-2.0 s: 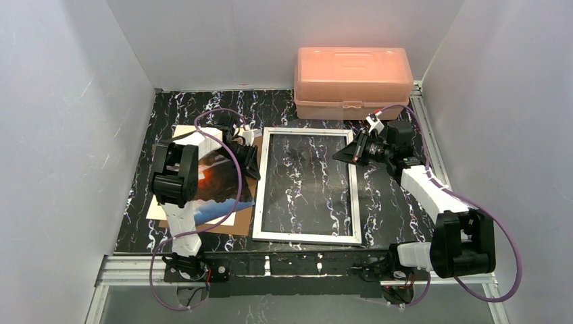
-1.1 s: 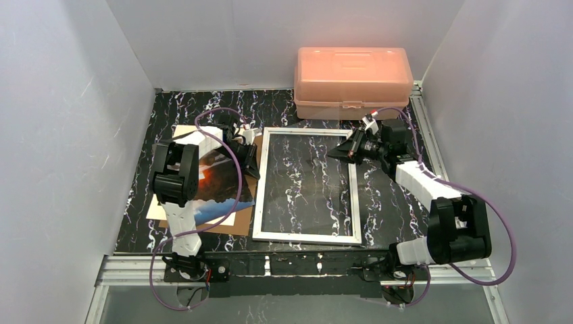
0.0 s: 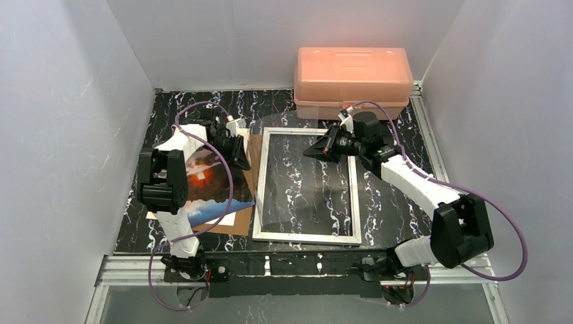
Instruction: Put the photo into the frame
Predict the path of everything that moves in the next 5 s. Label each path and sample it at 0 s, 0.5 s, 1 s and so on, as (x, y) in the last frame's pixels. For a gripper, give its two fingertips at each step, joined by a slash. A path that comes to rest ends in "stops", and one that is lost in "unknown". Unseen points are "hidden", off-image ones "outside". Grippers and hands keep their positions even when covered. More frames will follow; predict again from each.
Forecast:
clear glass pane: (291, 175) (302, 179) (304, 182) stops
robot's left gripper: (249, 169)/(250, 169) (248, 173)/(249, 172) (251, 175)/(253, 175) (253, 177)/(254, 177) (252, 178)/(256, 177) (253, 180)/(256, 180) (254, 179)/(257, 179) (257, 179)/(259, 179) stops
robot's right gripper: (304, 152)/(304, 152) (323, 155)/(323, 155) (328, 162)/(328, 162) (331, 170)/(331, 170) (333, 169)/(333, 169) (337, 167)/(337, 167) stops

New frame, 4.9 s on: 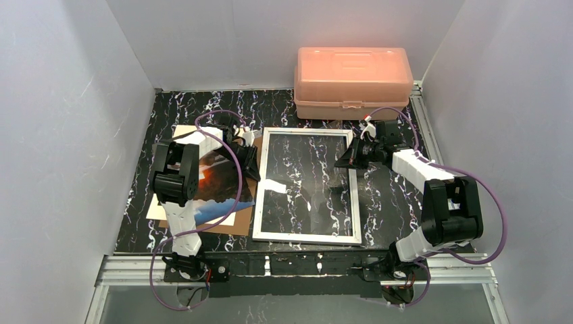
robot's right gripper: (336, 164)/(336, 164) (336, 167)/(336, 167) (337, 169)/(337, 169) (330, 170)/(341, 173) (328, 170)/(347, 173) stops

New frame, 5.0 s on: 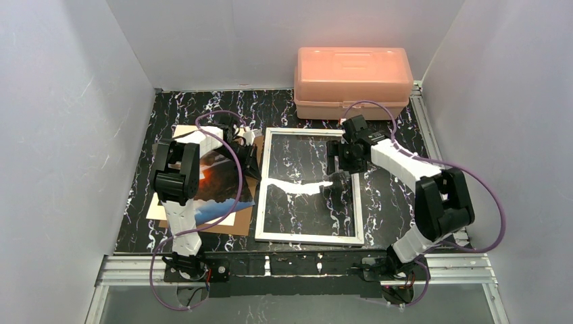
cream mat border: (201, 175) (201, 175) (201, 175) (201, 175) (201, 175) (201, 175) (200, 174) (194, 173) (192, 172) (191, 171) (191, 166)
robot's left gripper: (262, 179)/(262, 179) (220, 145)/(223, 144) (160, 165)/(161, 164) (157, 169)/(157, 169) (157, 169)/(157, 169) (158, 169)/(158, 169) (158, 169)/(158, 169) (159, 169)/(159, 169) (159, 169)/(159, 169) (159, 169)/(159, 169) (168, 164)/(172, 164)
robot's right gripper: (328, 172)/(349, 172) (273, 157)/(295, 151) (240, 148)/(259, 145) (236, 141)/(255, 140) (237, 131)/(255, 130) (237, 130)/(255, 130) (228, 131)/(244, 133) (225, 133)/(236, 137) (220, 135)/(226, 139) (221, 132)/(223, 133) (224, 129)/(224, 129)

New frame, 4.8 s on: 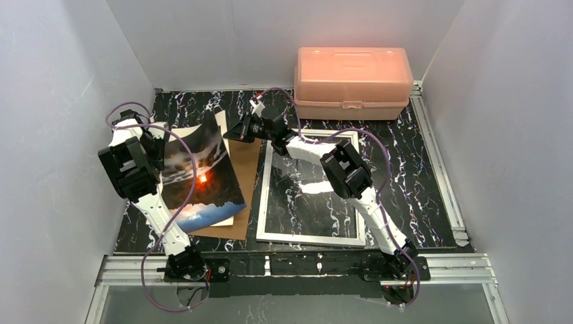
cream mat border: (192, 171) (187, 157) (216, 133) (235, 126) (250, 154) (298, 183) (306, 185) (311, 183) stops
sunset photo: (197, 177) (183, 174) (180, 190) (182, 193) stops
robot's left gripper: (163, 169)/(165, 169) (170, 149)/(176, 147) (181, 172)/(186, 170) (184, 162)/(190, 160) (190, 159)/(196, 157) (194, 160)/(200, 159) stops
robot's right gripper: (224, 135)/(224, 135) (213, 107)/(213, 107) (226, 100)/(226, 100) (249, 90)/(249, 90) (274, 111)/(274, 111) (332, 139)/(332, 139) (341, 142)/(341, 142) (343, 138)/(343, 138) stops

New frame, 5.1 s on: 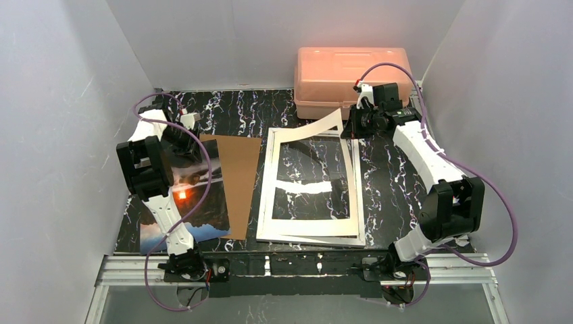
robot's left gripper: (196, 162)/(201, 161) (196, 162)/(201, 161) (196, 162)/(201, 161) (196, 162)/(202, 161) (191, 160)/(197, 159) (142, 182)/(147, 182) (133, 201)/(137, 201) (138, 196)/(142, 197) (162, 186)/(166, 186) (158, 189)/(162, 189) (144, 184)/(149, 184)
robot's right gripper: (342, 135)/(342, 135) (341, 140)/(341, 140) (338, 141)/(356, 141) (345, 149)/(356, 149) (298, 175)/(315, 171) (234, 172)/(251, 167) (226, 176)/(243, 171) stops

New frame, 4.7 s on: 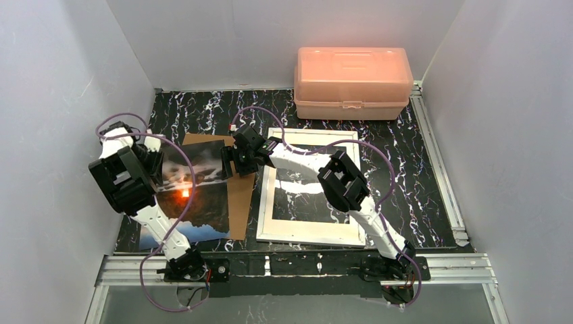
sunset photo: (185, 193) (185, 193) (190, 192) (198, 189) (198, 190) (200, 190) (198, 190) stops
robot's left gripper: (158, 184)/(162, 184) (140, 200)/(144, 201) (146, 195)/(150, 195) (157, 193)/(160, 193) (157, 193)/(160, 193) (160, 193)/(164, 193) (152, 195)/(156, 194) (157, 192)/(161, 192) stops
robot's right gripper: (223, 177)/(241, 174) (223, 177)/(241, 174) (223, 176)/(241, 174) (220, 175)/(238, 175) (214, 173)/(231, 176) (225, 176)/(244, 175) (226, 177)/(245, 175) (222, 176)/(241, 176) (212, 174)/(229, 178) (219, 176)/(240, 175) (221, 181)/(241, 179)

